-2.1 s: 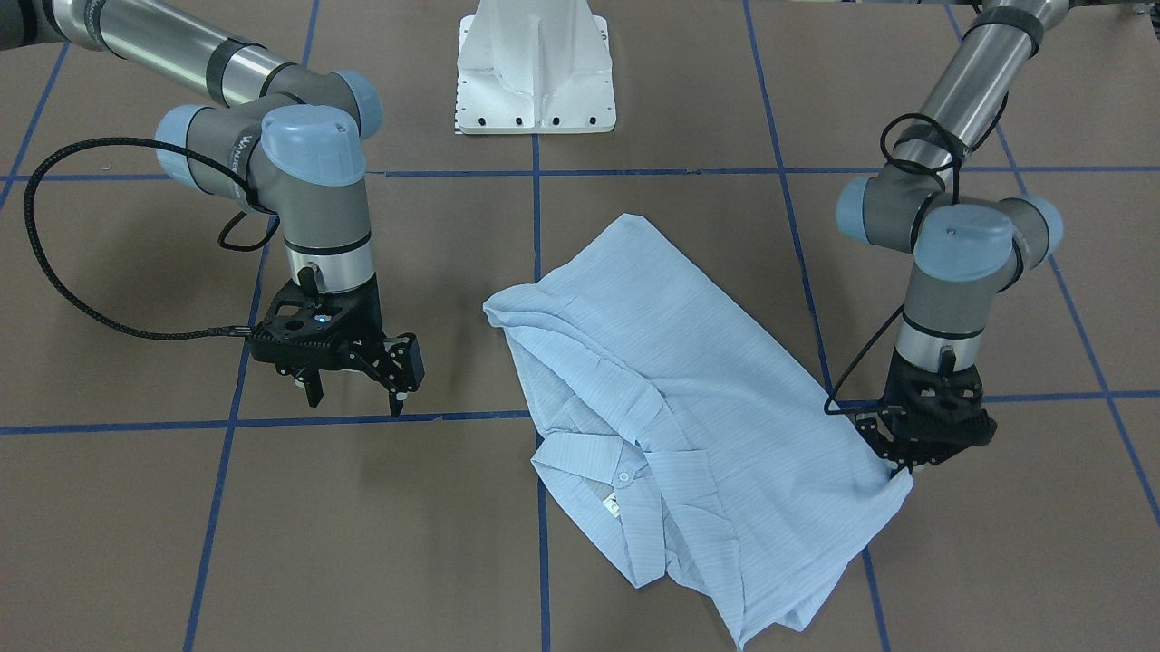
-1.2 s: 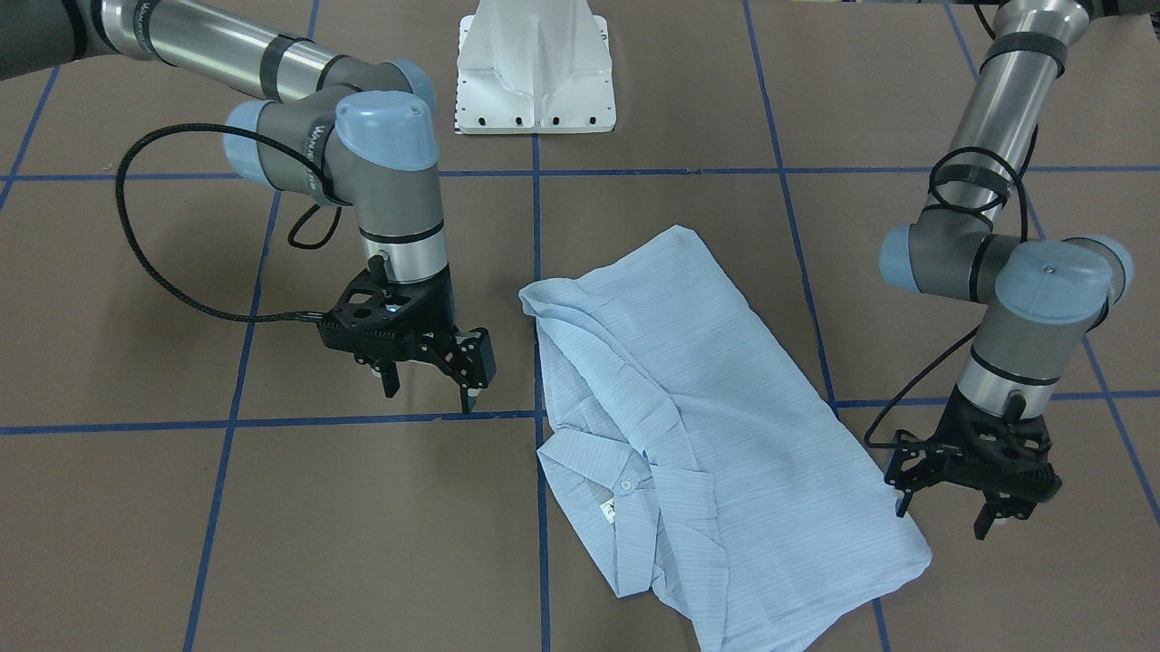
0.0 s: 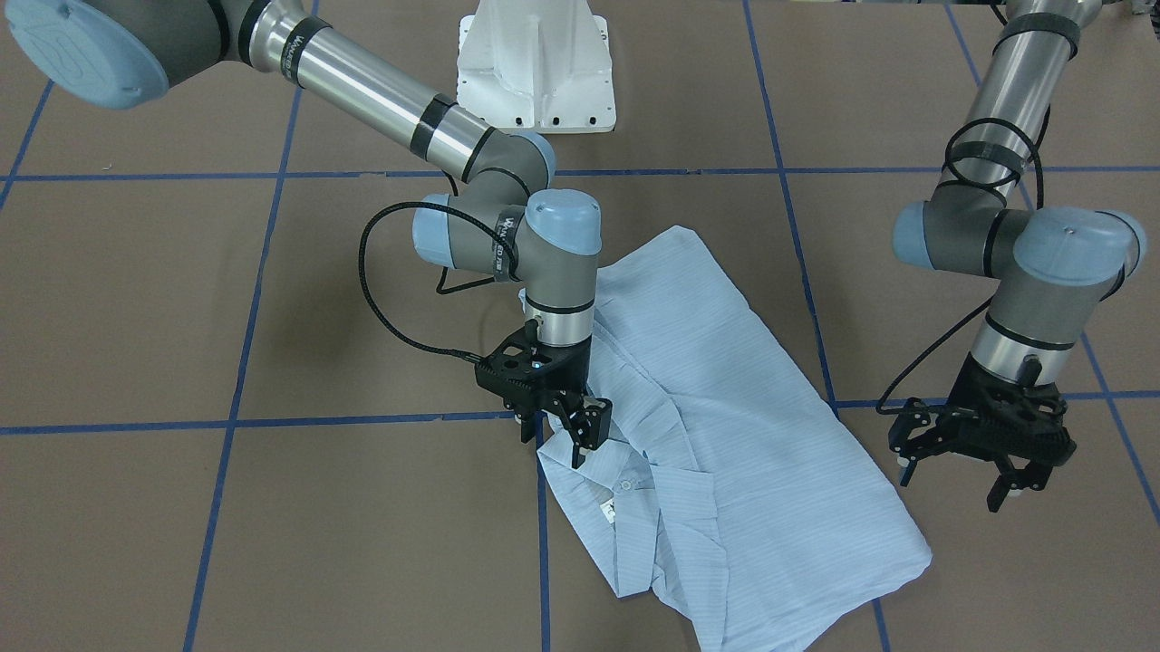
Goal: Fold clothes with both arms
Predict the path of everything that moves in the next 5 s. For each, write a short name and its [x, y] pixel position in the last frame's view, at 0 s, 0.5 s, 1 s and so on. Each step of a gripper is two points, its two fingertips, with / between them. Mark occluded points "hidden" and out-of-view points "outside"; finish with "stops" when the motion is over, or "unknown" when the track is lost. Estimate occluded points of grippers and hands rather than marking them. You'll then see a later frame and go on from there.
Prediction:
light blue shirt: [714, 449] [714, 448] [714, 448] [637, 429] [550, 407] [544, 406] stops
robot's right gripper: [577, 464]/[530, 441] [567, 462]/[549, 453] [556, 447]/[554, 446] [484, 383]/[482, 382] [401, 328]/[400, 327] [390, 330]/[386, 328] [422, 317]/[374, 310] [500, 324]/[432, 313] [538, 350]/[474, 333] [528, 347]/[468, 330] [513, 339]/[455, 322]

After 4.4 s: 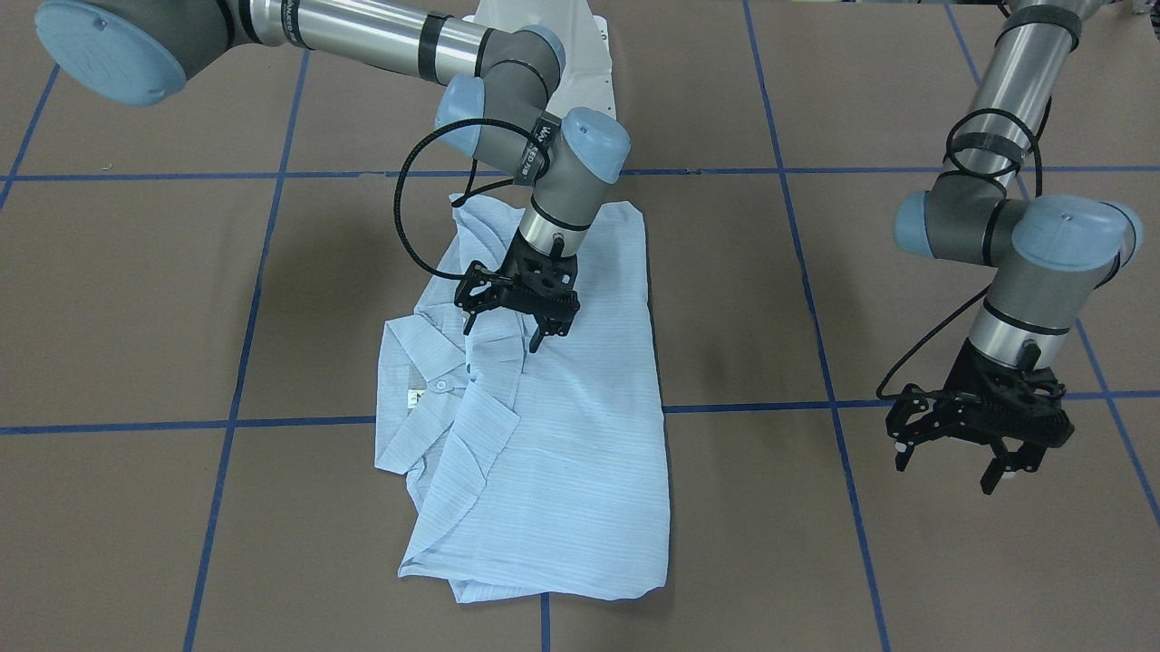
robot's left gripper: [981, 489]/[901, 468] [981, 489]/[901, 468] [981, 490]/[901, 468] [980, 490]/[900, 468] [973, 485]/[893, 462] [903, 402]/[833, 372] [743, 292]/[688, 263] [662, 251]/[608, 233] [647, 240]/[599, 227] [647, 240]/[605, 230] [649, 237]/[609, 228]
robot's right gripper: [529, 349]/[469, 332] [516, 339]/[458, 323] [484, 336]/[427, 319] [380, 321]/[316, 304] [334, 302]/[263, 285] [381, 281]/[308, 279] [369, 270]/[304, 277] stops

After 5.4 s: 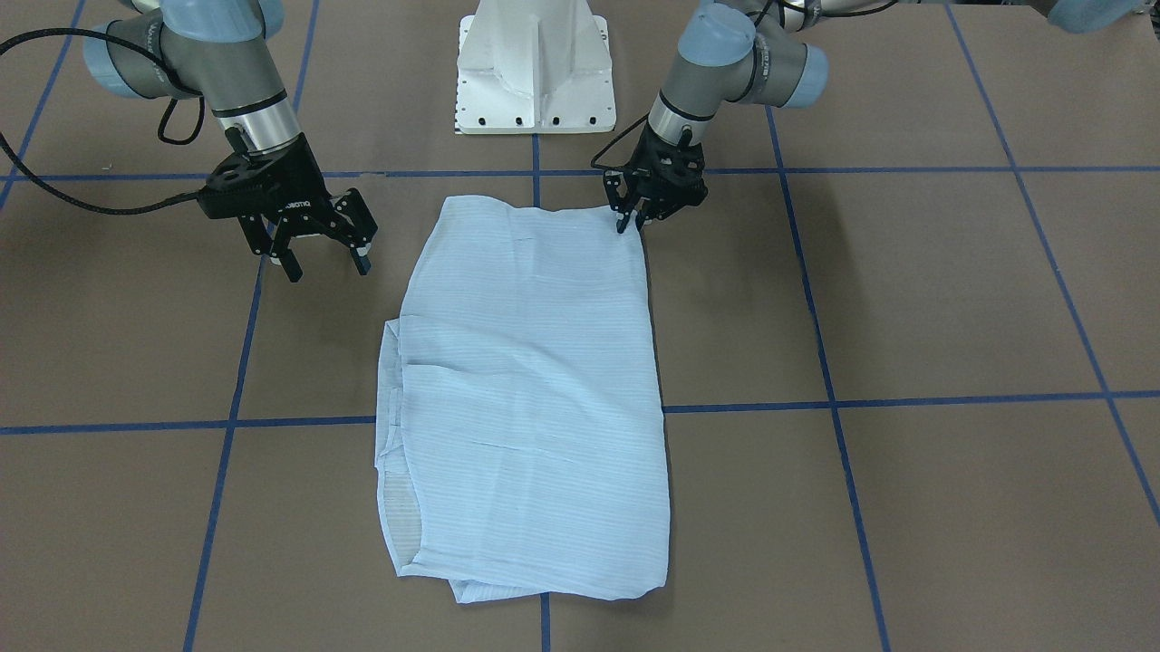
light blue shirt: [531, 402] [531, 402] [531, 402] [531, 402] [531, 402] [531, 402] [531, 402] [531, 402] [534, 368] [539, 326] [543, 283]
robot's left gripper: [635, 234]/[616, 230] [622, 228]/[621, 227] [619, 225]/[619, 225] [618, 224]/[617, 224] [618, 224]/[617, 224] [617, 222]/[617, 222] [617, 220]/[616, 219] [616, 219]/[616, 219] [615, 217]/[614, 217] [614, 184]/[614, 184] [623, 105]/[622, 104]
robot's right gripper: [365, 274]/[302, 281] [368, 272]/[308, 275] [437, 245]/[386, 228] [474, 217]/[429, 195] [488, 217]/[444, 195] [496, 217]/[454, 195] [492, 222]/[461, 205] [489, 223]/[470, 212] [480, 222]/[479, 222] [475, 200]/[475, 200] [459, 115]/[459, 115]

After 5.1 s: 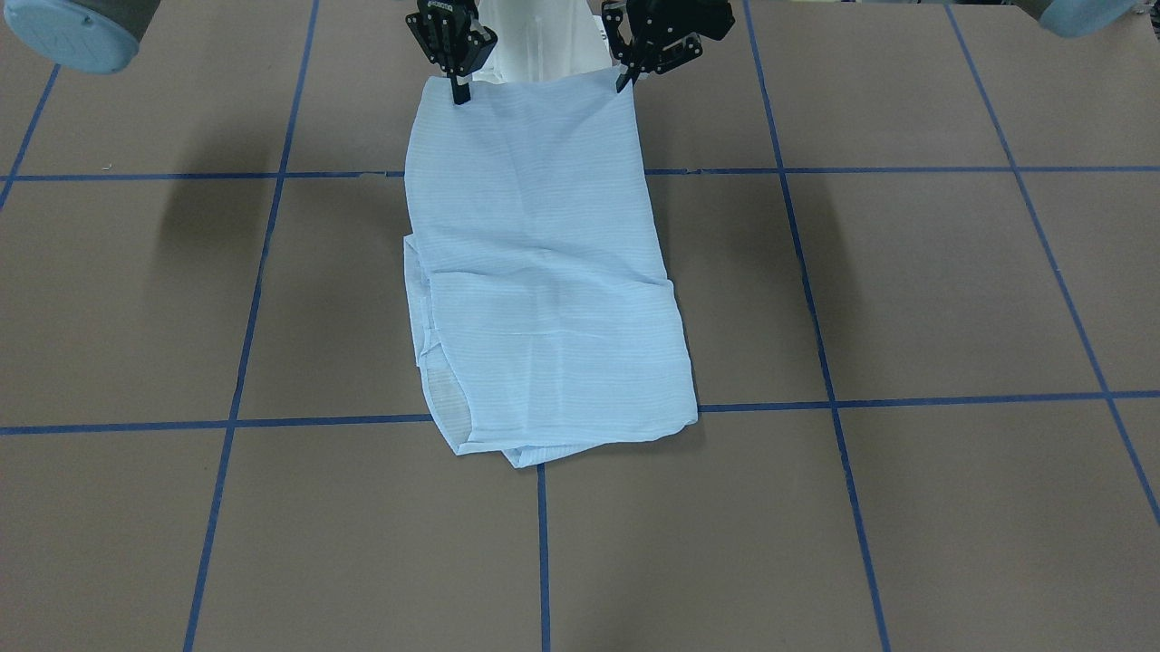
light blue shirt: [544, 272] [548, 299] [552, 325] [555, 345] [559, 361] [568, 375] stops
robot's left gripper: [621, 93]/[621, 92] [629, 113]/[628, 113] [658, 211]/[657, 211] [671, 310]/[670, 310] [674, 374]/[674, 374] [691, 398]/[690, 398] [706, 409]/[675, 406] [729, 406]/[660, 395] [724, 412]/[659, 404] [728, 466]/[660, 463] [749, 507]/[677, 503]
robot's right gripper: [462, 103]/[462, 103] [469, 138]/[469, 138] [504, 236]/[504, 235] [520, 322]/[520, 322] [530, 372]/[530, 372] [526, 392]/[526, 392] [517, 414]/[501, 408] [521, 428]/[462, 407] [516, 430]/[451, 409] [515, 430]/[450, 409] [523, 415]/[458, 395]

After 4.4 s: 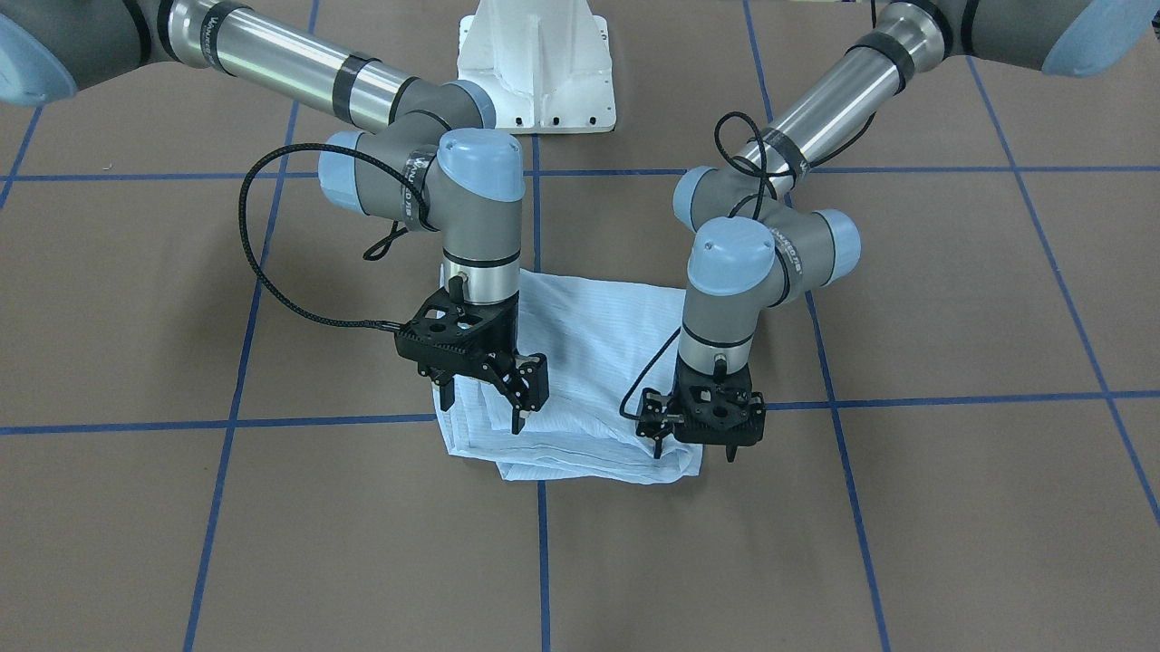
robot's left gripper: [726, 457]/[659, 453] [748, 507]/[676, 505] [764, 485]/[692, 474] [768, 477]/[695, 465] [768, 475]/[695, 462] [767, 474]/[695, 461] [767, 473]/[694, 460] [802, 430]/[729, 414] [942, 366]/[862, 339] [1130, 313]/[1047, 285] outside/[1151, 271]
robot's right gripper: [516, 430]/[451, 409] [521, 421]/[456, 401] [527, 334]/[465, 319] [514, 289]/[456, 276] [509, 295]/[452, 281] [515, 307]/[459, 296] [508, 287]/[447, 275] [443, 297]/[371, 288] [215, 338]/[125, 343] outside outside

